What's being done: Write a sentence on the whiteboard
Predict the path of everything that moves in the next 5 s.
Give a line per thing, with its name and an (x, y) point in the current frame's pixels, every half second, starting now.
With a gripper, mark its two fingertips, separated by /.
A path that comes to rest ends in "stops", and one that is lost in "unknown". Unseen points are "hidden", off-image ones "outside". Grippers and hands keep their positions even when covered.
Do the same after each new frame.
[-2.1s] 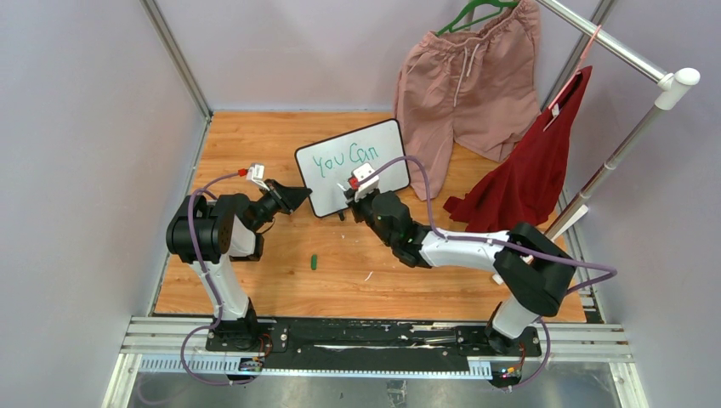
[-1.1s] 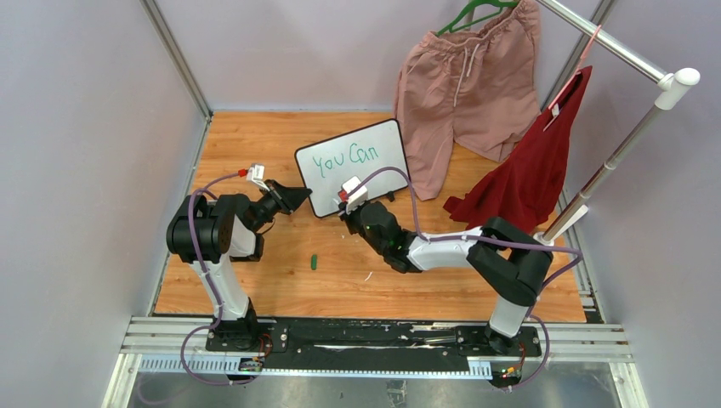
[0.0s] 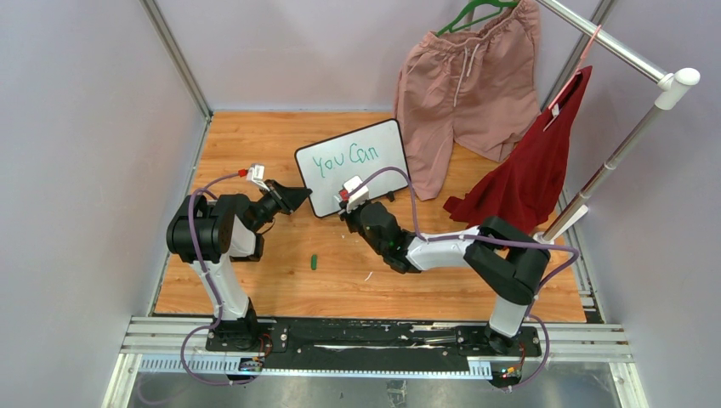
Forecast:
white marker with green tip: (341, 207) (339, 206) (337, 207) (336, 211) (338, 210) (336, 203) (336, 197) (339, 192) (345, 191) stops
robot's right gripper: (341, 203)/(343, 202) (339, 202)/(341, 200) (336, 204)/(338, 202) (336, 209)/(338, 207) (339, 208)/(341, 206) (337, 199)/(340, 197) (338, 190)/(340, 188) (338, 189)/(340, 188) (345, 187)/(347, 186) (344, 195)/(347, 194) (344, 199)/(346, 197)

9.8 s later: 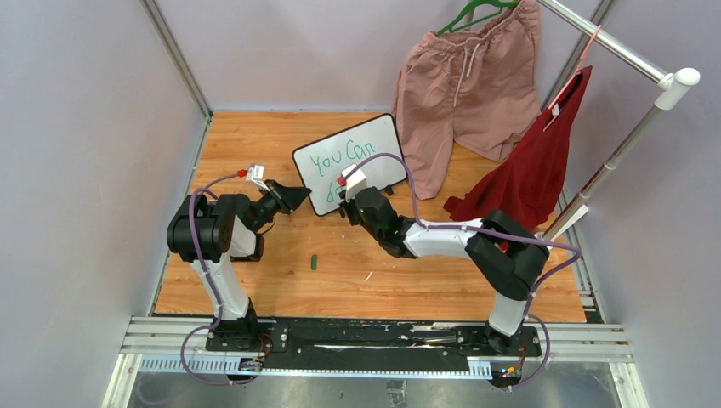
white marker with green tip: (342, 197) (363, 182) (367, 175) (358, 187) (359, 188) (358, 186) (358, 185) (358, 185) (358, 187) (359, 192) (360, 194)
robot's right gripper: (344, 200)/(346, 199) (351, 184)/(354, 183) (367, 170)/(370, 169) (356, 183)/(359, 182) (358, 184)/(360, 183) (358, 183)/(360, 182) (356, 182)/(359, 181) (357, 184)/(359, 183) (357, 184)/(360, 183) (359, 190)/(361, 188) (360, 192)/(363, 191)

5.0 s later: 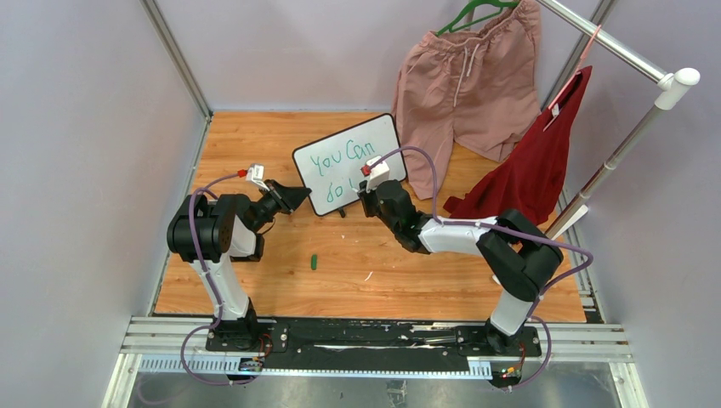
white marker with green tip: (360, 194) (362, 194) (365, 193) (363, 192) (358, 189) (357, 189) (358, 189) (360, 188) (365, 186) (362, 176) (362, 177)
robot's right gripper: (360, 192)/(363, 191) (362, 192)/(364, 191) (365, 191)/(367, 190) (361, 190)/(363, 189) (356, 188)/(359, 187) (355, 188)/(358, 187) (357, 187)/(360, 186) (359, 186)/(362, 185) (363, 182)/(366, 181) (360, 173)/(363, 172) (361, 175)/(364, 174)

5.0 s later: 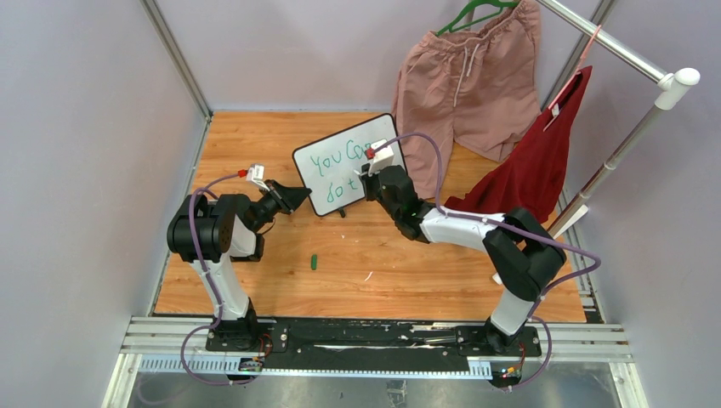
robot's right gripper: (361, 175)/(364, 174) (363, 178)/(365, 177) (366, 185)/(369, 184) (367, 189)/(370, 188) (366, 187)/(369, 186) (365, 183)/(367, 182) (366, 180)/(369, 179) (369, 178)/(371, 177) (372, 185)/(375, 184) (375, 177)/(377, 176) (375, 174)/(377, 173)

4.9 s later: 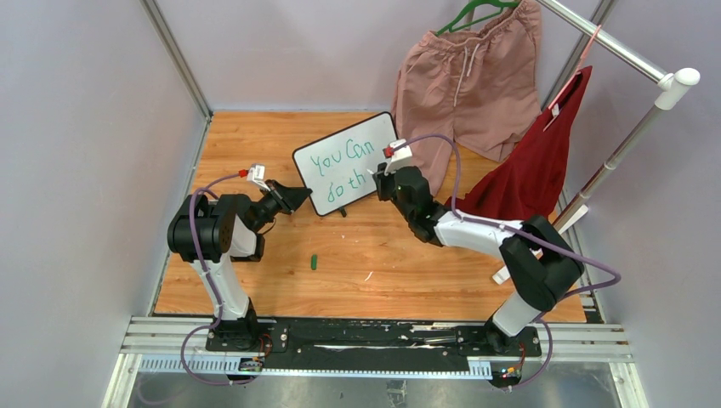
robot's right gripper: (375, 174)/(378, 173) (372, 173)/(375, 172) (371, 174)/(374, 173) (372, 175)/(375, 174) (373, 174)/(375, 173) (384, 174)/(387, 174) (383, 187)/(386, 186) (383, 190)/(386, 189) (384, 186)/(387, 185) (377, 183)/(379, 182) (375, 182)/(377, 181)

